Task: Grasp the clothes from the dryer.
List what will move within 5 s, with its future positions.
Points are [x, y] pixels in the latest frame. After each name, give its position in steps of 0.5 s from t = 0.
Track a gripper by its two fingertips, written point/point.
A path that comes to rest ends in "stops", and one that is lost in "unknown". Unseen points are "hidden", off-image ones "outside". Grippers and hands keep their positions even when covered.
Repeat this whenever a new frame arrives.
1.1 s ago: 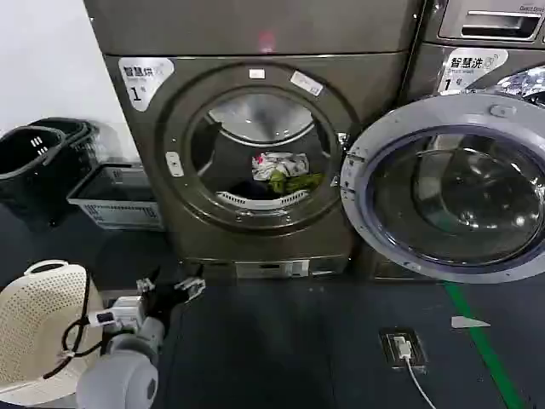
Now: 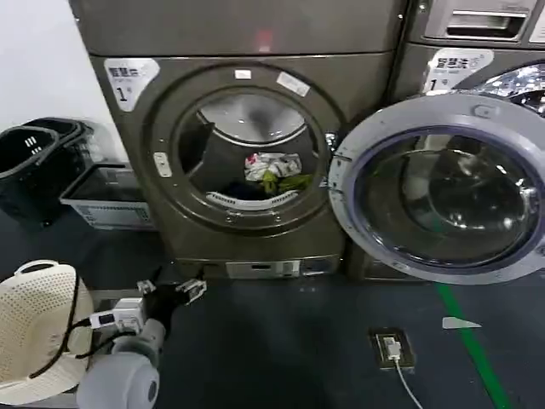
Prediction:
bundle of mixed clothes: [269, 176] [256, 176] [244, 177] [239, 177] [239, 179] [240, 185] [239, 194] [238, 205] [237, 218] [235, 232] [233, 245]

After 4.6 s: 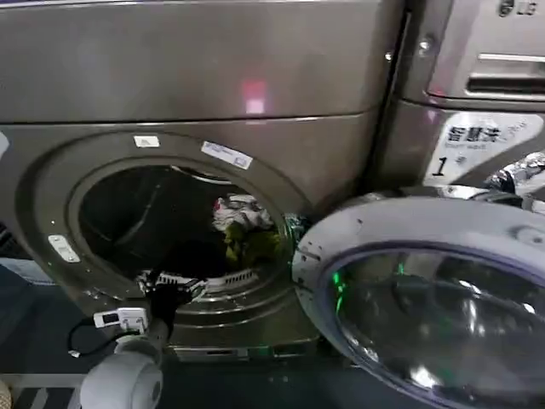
bundle of mixed clothes: [234, 235] [233, 248] [232, 258] [232, 258] [232, 258] [232, 258] [232, 258] [232, 258] [233, 259] [230, 258] [225, 253]
robot's left gripper: [174, 267]/[207, 267] [173, 265]/[205, 266] [171, 253]/[203, 256] [176, 233]/[201, 247] [208, 233]/[213, 259] [204, 249]/[201, 275] [211, 256]/[207, 282] [215, 274]/[214, 281] [218, 277]/[218, 277] [230, 259]/[230, 259] [230, 210]/[230, 210]

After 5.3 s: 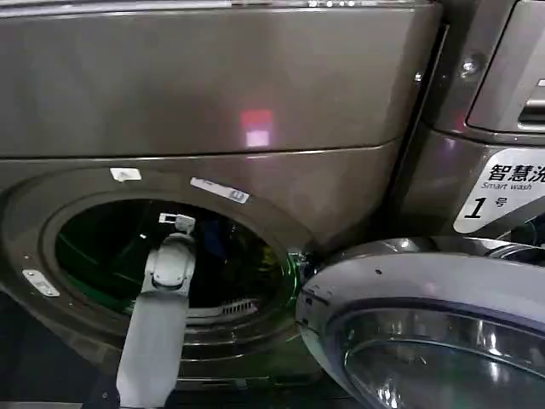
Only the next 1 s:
robot's left gripper: [217, 193]/[217, 193] [204, 187]/[204, 187] [201, 186]/[201, 186]

